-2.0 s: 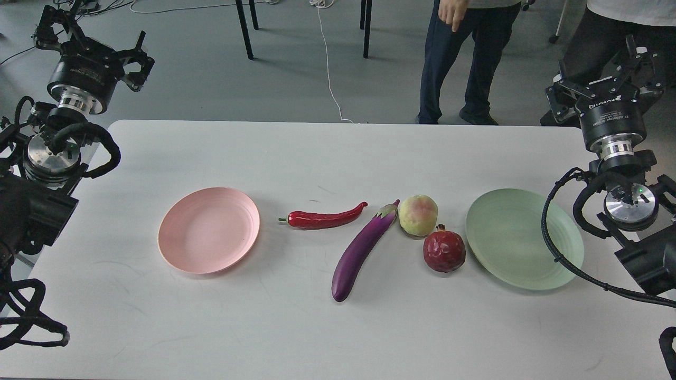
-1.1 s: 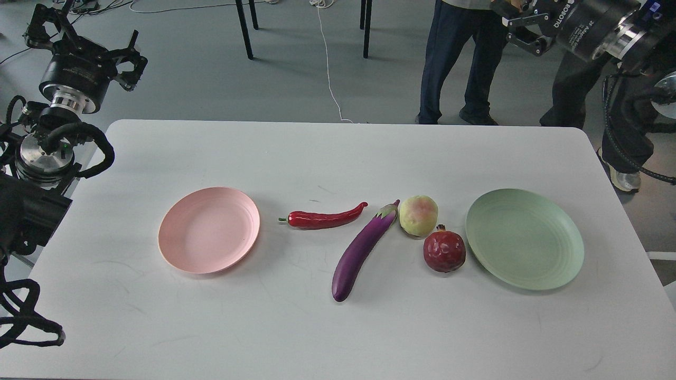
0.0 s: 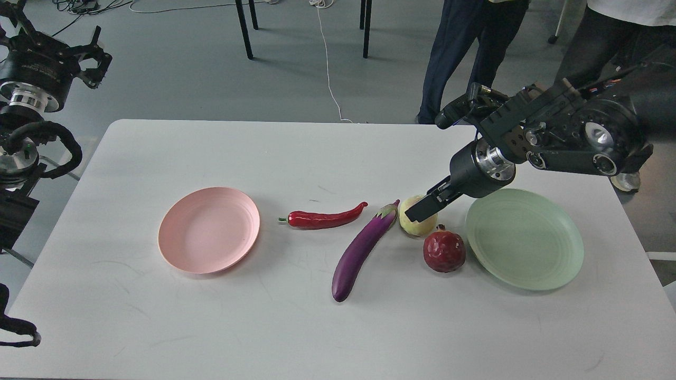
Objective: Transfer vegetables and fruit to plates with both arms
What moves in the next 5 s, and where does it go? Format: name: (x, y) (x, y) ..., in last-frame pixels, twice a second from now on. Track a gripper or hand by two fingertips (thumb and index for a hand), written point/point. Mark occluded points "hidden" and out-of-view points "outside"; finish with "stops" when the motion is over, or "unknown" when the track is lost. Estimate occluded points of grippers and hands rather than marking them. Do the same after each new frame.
red pomegranate: (444, 250) (444, 250) (445, 250) (442, 244) (462, 218) (529, 229) (540, 254) stops
bystander's hand: outside outside outside outside (470, 25)/(464, 36) (458, 18)/(451, 28) (469, 23)/(462, 35) stops
robot's left gripper: outside/(91, 25) outside/(92, 31) (25, 0)/(89, 31) (27, 3)/(90, 33) (19, 1)/(84, 32) (19, 1)/(84, 32) (19, 0)/(84, 32) (16, 0)/(81, 31) (17, 1)/(82, 32) (12, 3)/(78, 34) (12, 3)/(77, 34)
robot's right gripper: (411, 213)/(441, 191) (429, 250)/(456, 225) (427, 256)/(452, 232) (427, 259)/(445, 242) (436, 217)/(455, 201) (512, 227)/(534, 215) (522, 253)/(554, 238) (488, 194)/(520, 180) (415, 209)/(441, 186) (393, 222)/(419, 197) (400, 216)/(425, 190)

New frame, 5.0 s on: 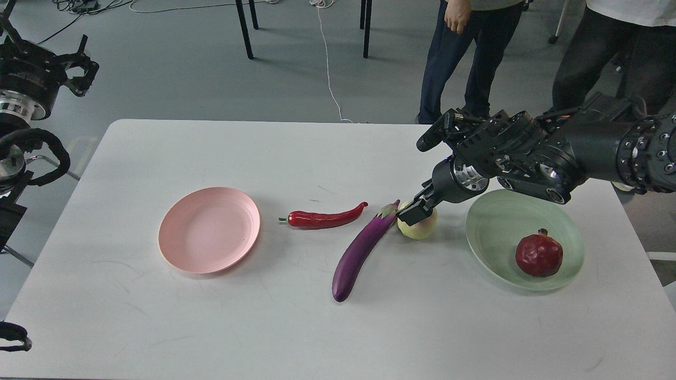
red pomegranate: (540, 254) (540, 254) (540, 254) (540, 254) (540, 256) (546, 270) stops
yellow-green peach: (417, 218) (414, 222) (413, 223) (448, 199) (524, 208) (531, 228) (506, 213) (509, 222) stops
robot's left gripper: (12, 3)/(77, 34) (12, 8)/(77, 38) (13, 9)/(77, 40) (7, 8)/(73, 39) (9, 8)/(74, 39) (11, 8)/(76, 39) (14, 5)/(79, 37) outside/(93, 12) outside/(201, 26) (322, 129)/(289, 121) (325, 192)/(298, 167)
robot's right gripper: (400, 216)/(425, 190) (402, 231)/(426, 205) (405, 236)/(423, 217) (427, 194)/(447, 176) (516, 216)/(540, 205) (522, 237)/(551, 224) (511, 211)/(544, 199) (500, 104)/(534, 102) (544, 17)/(555, 51) outside/(581, 48) (655, 43)/(599, 80)

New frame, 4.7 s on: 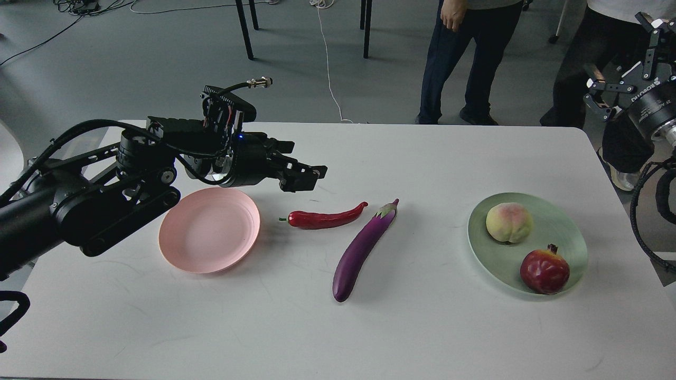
red chili pepper: (323, 218) (323, 218) (323, 218) (322, 218) (318, 206) (280, 199) (209, 217) (198, 231) stops
robot's left gripper: (326, 166)/(294, 147) (322, 216)/(302, 191) (320, 229)/(308, 209) (326, 228)/(316, 214) (324, 223)/(320, 217) (281, 189)/(276, 183) (206, 224)/(199, 218) (205, 235)/(183, 215) (283, 195)/(261, 172) (382, 235)/(362, 207) (377, 247)/(357, 220)
robot's right gripper: (640, 12)/(591, 58) (658, 58)/(599, 90) (649, 60)/(592, 92) (648, 60)/(591, 92) (647, 61)/(590, 93) (649, 56)/(591, 89) (648, 56)/(590, 89) (646, 56)/(589, 89) (654, 57)/(595, 89) outside/(615, 112) (675, 87)/(614, 113)

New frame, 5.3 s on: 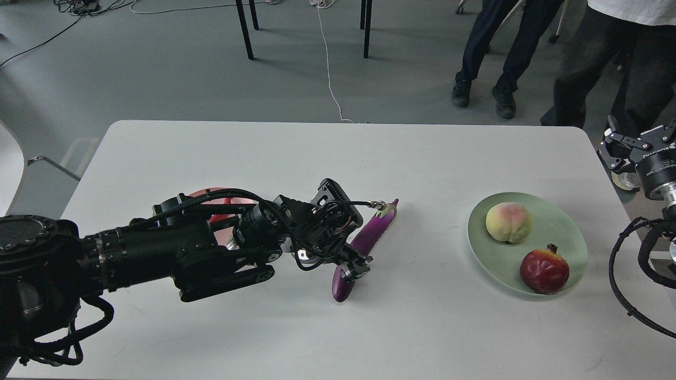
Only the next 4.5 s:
purple eggplant: (360, 250) (360, 249) (344, 214) (251, 213) (212, 228) (209, 234) stops
robot's left gripper: (370, 262)/(352, 235) (365, 259)/(358, 249) (357, 229)/(352, 222) (243, 209)/(237, 203) (207, 238)/(200, 231) (219, 248)/(200, 229) (229, 190)/(195, 174) (207, 36)/(205, 79) outside/(192, 25) (132, 10)/(181, 43)
robot's right gripper: (675, 86)/(615, 113) outside/(622, 113) outside/(623, 111) outside/(626, 110) outside/(626, 108) outside/(623, 109) outside/(624, 106) outside/(611, 78) (650, 44)/(586, 64) (603, 53)/(546, 71)

